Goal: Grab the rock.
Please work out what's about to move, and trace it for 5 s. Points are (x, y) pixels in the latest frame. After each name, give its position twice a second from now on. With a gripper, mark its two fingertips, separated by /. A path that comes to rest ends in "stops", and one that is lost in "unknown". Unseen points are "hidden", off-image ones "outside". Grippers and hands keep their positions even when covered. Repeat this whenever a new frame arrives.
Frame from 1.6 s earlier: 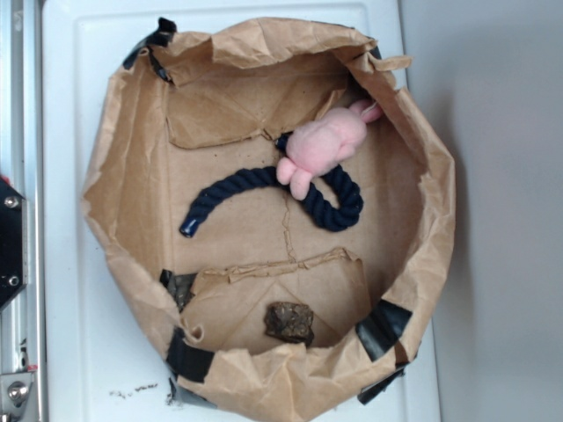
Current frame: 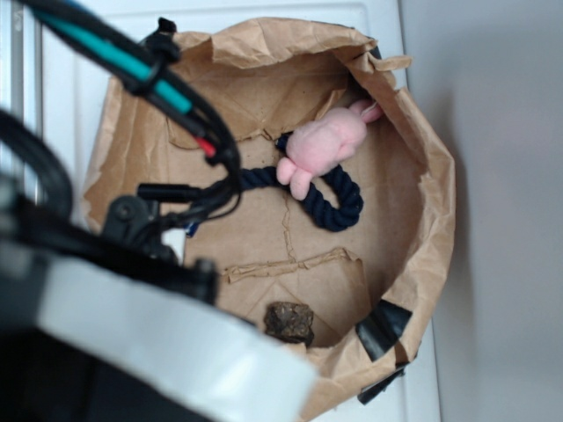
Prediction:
black robot gripper: (167, 369)/(178, 244) (195, 362)/(207, 236) (246, 325)/(267, 195) (273, 304)/(300, 179) (238, 321)/(281, 202) (250, 324)/(314, 213) (262, 329)/(336, 225) (254, 296)/(339, 202) (268, 253)/(355, 164) (241, 300)/(325, 211) (221, 329)/(308, 247)

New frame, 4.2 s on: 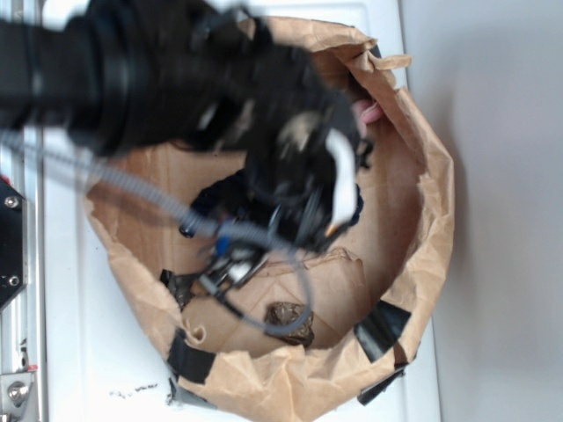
black robot gripper: (239, 268)/(324, 180) (241, 322)/(327, 232) (201, 326)/(288, 253) (180, 324)/(269, 259) (232, 339)/(318, 266) (296, 351)/(380, 271) (318, 348)/(402, 270) (324, 341)/(410, 265) (262, 324)/(359, 250) (250, 332)/(344, 266) (259, 356)/(345, 299)

